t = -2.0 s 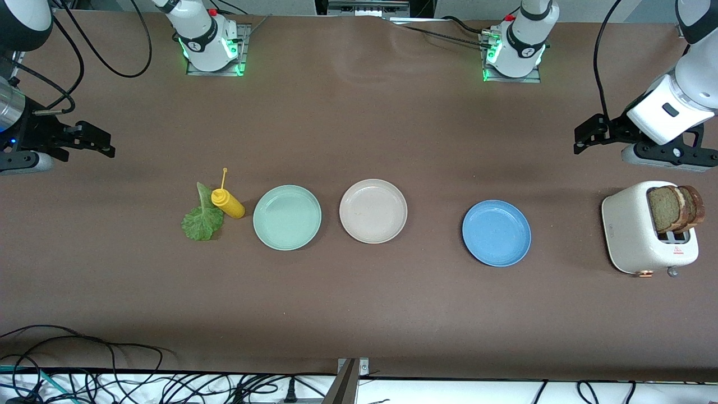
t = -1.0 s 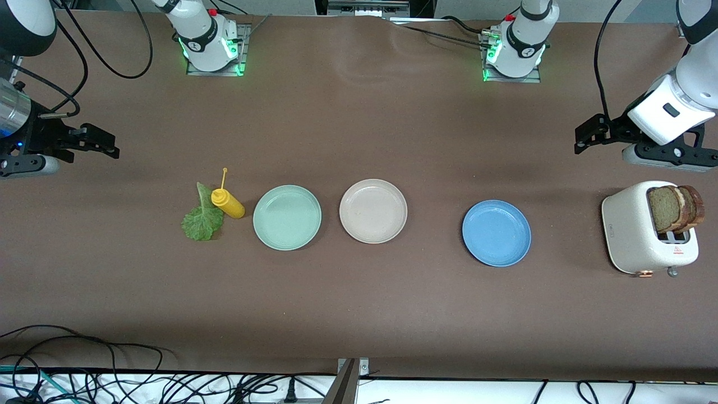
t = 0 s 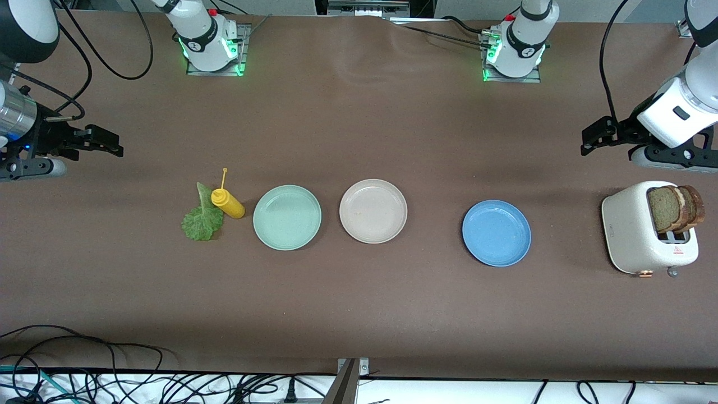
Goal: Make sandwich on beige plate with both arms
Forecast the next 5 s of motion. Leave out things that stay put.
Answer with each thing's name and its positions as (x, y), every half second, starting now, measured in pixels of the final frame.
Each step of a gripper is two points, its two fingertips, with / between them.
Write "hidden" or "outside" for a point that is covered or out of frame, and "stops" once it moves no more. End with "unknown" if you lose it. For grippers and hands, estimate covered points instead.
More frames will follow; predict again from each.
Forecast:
robot's left gripper: (584, 151)/(627, 156) (580, 154)/(624, 159) (579, 154)/(622, 158) (577, 153)/(620, 158) (577, 153)/(620, 158) (576, 152)/(619, 158) (576, 152)/(619, 158) (577, 156)/(619, 161) (623, 177)/(664, 178) (662, 190)/(704, 192) (653, 202)/(691, 204)

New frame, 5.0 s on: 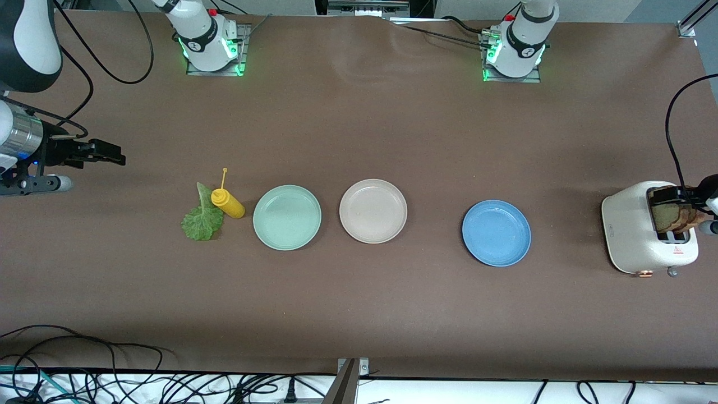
brown bread slice: (668, 211) (668, 211) (668, 211) (670, 209) (670, 200) (628, 203) (530, 206) (434, 209) (387, 213) (382, 215) (383, 218)
green lettuce leaf: (203, 217) (203, 217) (203, 217) (203, 217) (203, 217) (203, 217) (203, 217) (203, 217) (197, 219) (162, 216) (144, 207)
robot's left gripper: (653, 202)/(692, 204) (650, 203)/(685, 205) (660, 203)/(673, 203) (677, 201)/(682, 201) (689, 186)/(693, 186) (638, 191)/(642, 192) (529, 190)/(532, 191) (441, 201)/(443, 202) (397, 209)/(399, 210) (393, 209)/(395, 210) (396, 212)/(405, 218)
robot's right gripper: (84, 164)/(122, 161) (101, 171)/(137, 168) (120, 178)/(153, 176) (141, 181)/(170, 180) (159, 189)/(185, 189) (172, 197)/(197, 197) (183, 197)/(208, 197) (192, 197)/(211, 197) (201, 199)/(202, 199) (161, 194)/(162, 194) (136, 182)/(137, 182)

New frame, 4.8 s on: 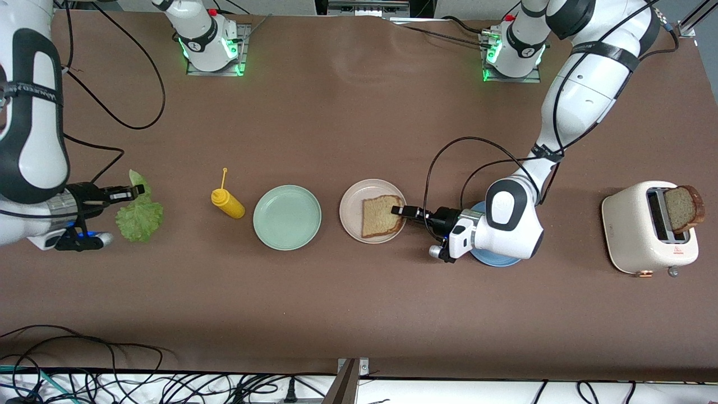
green lettuce leaf: (140, 212) (148, 201) (201, 189) (277, 197) (334, 209) (371, 218) (381, 222) (383, 227) stops
robot's left gripper: (392, 209)/(397, 212) (416, 223)/(426, 232) (442, 226)/(460, 239) (487, 217)/(519, 233) (523, 213)/(561, 228) (552, 202)/(593, 216) (554, 196)/(596, 209) stops
robot's right gripper: (140, 188)/(142, 188) (149, 174)/(150, 173) (200, 157)/(202, 157) (286, 171)/(287, 171) (345, 189)/(346, 190) (383, 199)/(384, 199) (394, 202)/(395, 202) (395, 211)/(396, 211) (384, 208)/(402, 213) (334, 202)/(365, 214) (262, 197)/(298, 202)

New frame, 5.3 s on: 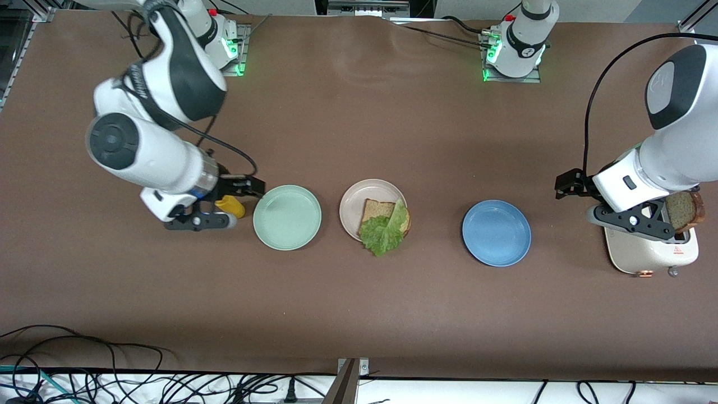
robot's right gripper: (223, 196)/(260, 195) (175, 186)/(211, 175) (159, 184)/(190, 166) (158, 192)/(183, 171) (183, 205)/(201, 180) (197, 206)/(212, 180) (216, 209)/(229, 184) (221, 214)/(233, 188) (227, 218)/(238, 192) (234, 215)/(240, 204) (237, 218)/(241, 210)

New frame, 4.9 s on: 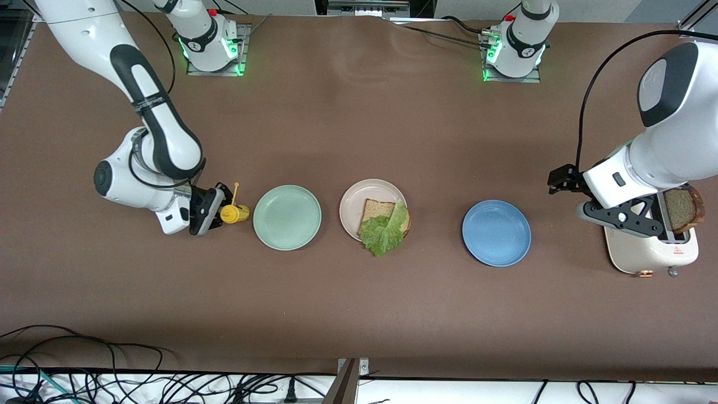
yellow mustard bottle: (233, 213) (253, 207) (273, 200) (299, 190) (320, 182) (319, 193) (323, 192) (320, 191) (315, 190) stops
robot's right gripper: (234, 217)/(238, 209) (247, 214)/(250, 210) (260, 206)/(263, 201) (281, 196)/(283, 191) (300, 195)/(302, 190) (311, 198)/(313, 193) (315, 196)/(317, 191) (311, 192)/(313, 187) (306, 189)/(307, 184) (299, 193)/(300, 188) (299, 184)/(301, 178)

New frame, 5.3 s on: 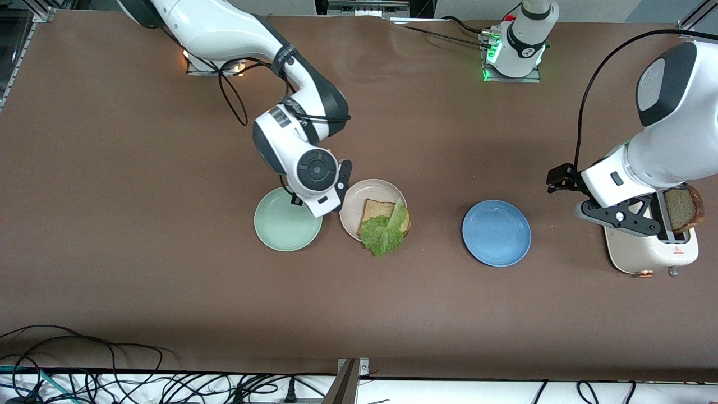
brown bread slice: (683, 210) (683, 210) (683, 210) (683, 210) (683, 210) (683, 210) (680, 209) (680, 208) (678, 206) (667, 202) (659, 200)
yellow mustard bottle: (316, 186) (269, 194) (209, 208) (203, 216) (211, 220) (217, 217) (221, 215) stops
robot's left gripper: (551, 188)/(592, 202) (551, 188)/(592, 201) (565, 191)/(606, 202) (638, 203)/(683, 211) (686, 210)/outside (675, 206)/(707, 208) (678, 204)/(683, 204) (680, 202)/(684, 202) (679, 202)/(682, 202) (690, 189)/(695, 189) (635, 192)/(639, 193)
robot's right gripper: (298, 184)/(299, 178) (257, 198)/(257, 192) (202, 214)/(204, 208) (200, 223)/(201, 218) (211, 227)/(212, 222) (219, 225)/(219, 220) (224, 221)/(224, 216) (224, 220)/(225, 215) (224, 220)/(224, 215) (225, 219)/(225, 214) (214, 229)/(217, 202)

